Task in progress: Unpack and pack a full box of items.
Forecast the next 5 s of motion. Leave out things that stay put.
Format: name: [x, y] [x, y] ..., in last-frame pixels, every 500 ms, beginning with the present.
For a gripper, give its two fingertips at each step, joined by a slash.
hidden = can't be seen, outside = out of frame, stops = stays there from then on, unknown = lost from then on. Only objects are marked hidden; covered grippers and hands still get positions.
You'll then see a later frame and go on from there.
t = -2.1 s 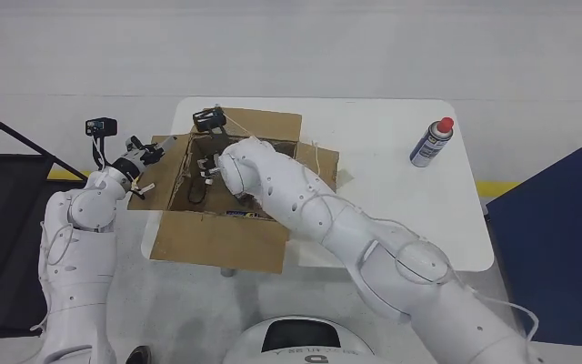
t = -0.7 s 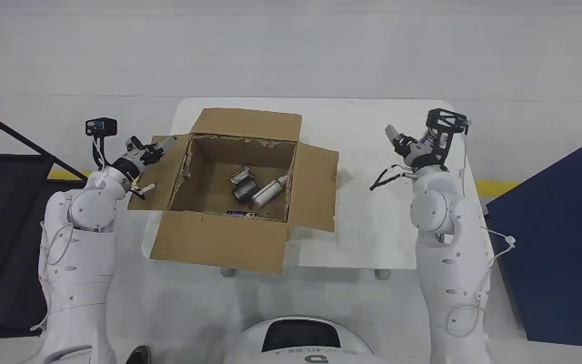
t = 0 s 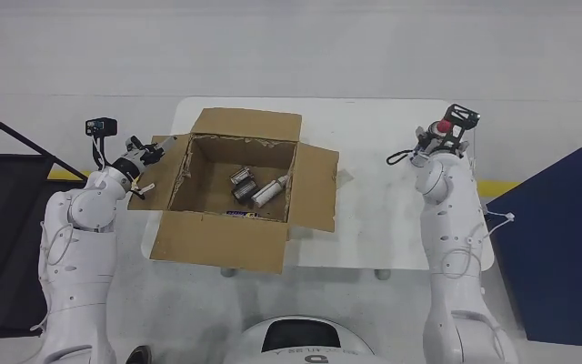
blue spray can with red cap: [431, 143] [431, 143] [431, 135] [425, 116] [394, 108] [341, 114] [261, 142] [240, 167] [224, 172] [218, 177] [215, 183]
robot's right gripper: [416, 127]/[462, 147] [414, 123]/[458, 143] [425, 125]/[445, 134] [431, 106]/[449, 118] [375, 94]/[385, 105] [357, 98]/[365, 109] [254, 133]/[270, 135] [233, 161]/[253, 159] [212, 167]/[232, 166] [217, 164]/[248, 164] [229, 132]/[273, 140]

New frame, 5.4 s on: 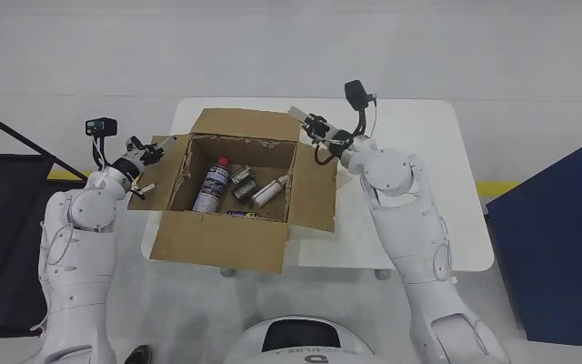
cardboard box: [234, 188] [234, 188] [226, 191] [220, 191] [217, 191] [216, 191] [221, 192] [226, 193] [231, 194] stops
robot's left gripper: [141, 144]/[177, 139] [141, 144]/[177, 139] [141, 144]/[177, 139] [141, 144]/[177, 139] [108, 155]/[144, 144] [77, 192]/[115, 176] [103, 184]/[142, 180] [120, 168]/[143, 176] [156, 159]/[190, 175] [162, 156]/[197, 172] [157, 159]/[191, 174]
robot's right gripper: [288, 108]/[316, 130] [324, 123]/[353, 150] [318, 126]/[325, 156] [302, 117]/[303, 150] [240, 133]/[259, 158] [218, 154]/[254, 167] [223, 146]/[263, 159] [233, 129]/[265, 146] [255, 126]/[281, 143] [268, 121]/[290, 142] [292, 97]/[318, 127]

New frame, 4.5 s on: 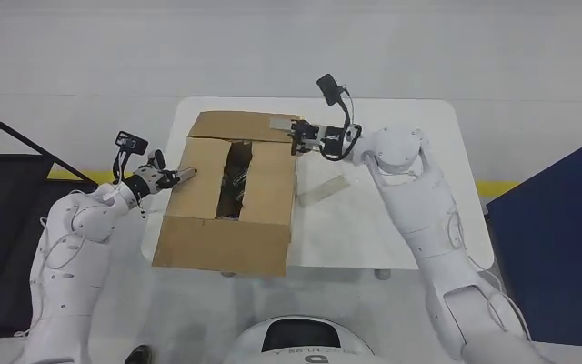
robot's left gripper: [162, 156]/[197, 172] [157, 159]/[191, 174] [132, 171]/[161, 184] [129, 193]/[160, 217] [152, 213]/[179, 251] [150, 192]/[175, 234] [146, 158]/[173, 182] [157, 149]/[191, 164] [160, 149]/[199, 164] stops
robot's right gripper: [268, 121]/[290, 142] [292, 97]/[318, 127] [287, 84]/[291, 124] [284, 91]/[283, 130] [279, 102]/[281, 139] [283, 110]/[285, 144] [288, 102]/[288, 136] [295, 98]/[295, 132] [295, 89]/[296, 122] [308, 110]/[315, 131] [307, 131]/[325, 146]

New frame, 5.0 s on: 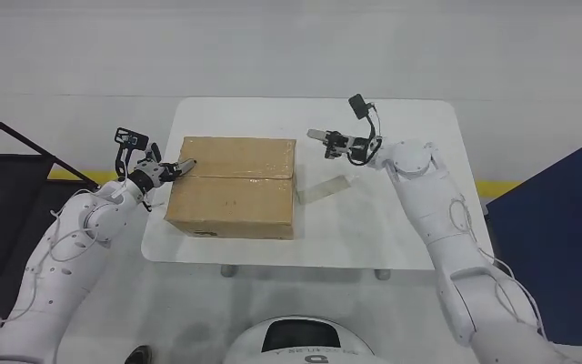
cardboard box: [233, 187] [233, 187] [233, 187] [235, 186] [235, 186] [235, 186] [235, 186] [238, 186] [248, 187] [254, 187] [254, 187]
strip of clear packing tape: [323, 190] [323, 190] [322, 183] [317, 158] [306, 163] [293, 164] [287, 164] [284, 164] [278, 164] [262, 165] [247, 167]
robot's left gripper: [157, 149]/[197, 163] [157, 149]/[197, 163] [157, 149]/[197, 163] [157, 149]/[197, 163] [157, 149]/[197, 163] [143, 145]/[183, 153] [118, 156]/[158, 157] [152, 160]/[192, 170] [163, 156]/[202, 168] [167, 156]/[206, 169] [160, 156]/[199, 167]
robot's right gripper: [307, 131]/[325, 146] [307, 195]/[332, 185] [288, 191]/[317, 183] [297, 166]/[321, 166] [302, 160]/[324, 160] [262, 165]/[299, 159] [261, 165]/[304, 159] [263, 161]/[311, 156] [257, 157]/[309, 151] [235, 143]/[292, 136] [202, 148]/[260, 142]

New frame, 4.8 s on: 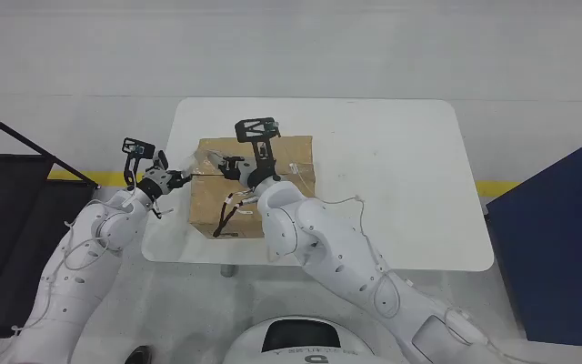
robot's left gripper: [164, 156]/[203, 168] [151, 158]/[189, 165] [139, 159]/[177, 164] [131, 158]/[169, 160] [157, 180]/[151, 163] [179, 186]/[171, 172] [191, 178]/[190, 173] [183, 166]/[182, 165] [185, 171]/[185, 171] [183, 173]/[183, 173] [189, 177]/[189, 177]
robot's right gripper: [206, 153]/[264, 144] [176, 161]/[235, 153] [145, 128]/[206, 127] [239, 125]/[279, 128] [239, 125]/[279, 128] [239, 125]/[279, 128] [239, 125]/[279, 128] [239, 125]/[279, 128] [239, 125]/[279, 128] [239, 125]/[279, 128] [250, 127]/[285, 137]

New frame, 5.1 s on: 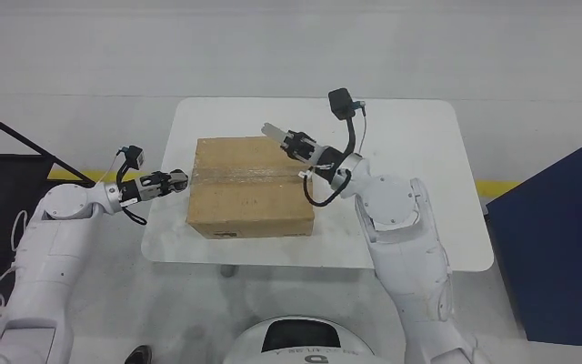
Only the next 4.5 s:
robot's right gripper: [262, 125]/[292, 139] [283, 133]/[309, 158] [272, 150]/[303, 172] [258, 151]/[292, 174] [232, 155]/[272, 175] [218, 150]/[260, 171] [259, 143]/[294, 171] [232, 153]/[275, 174] [200, 156]/[249, 173] [172, 158]/[224, 173]

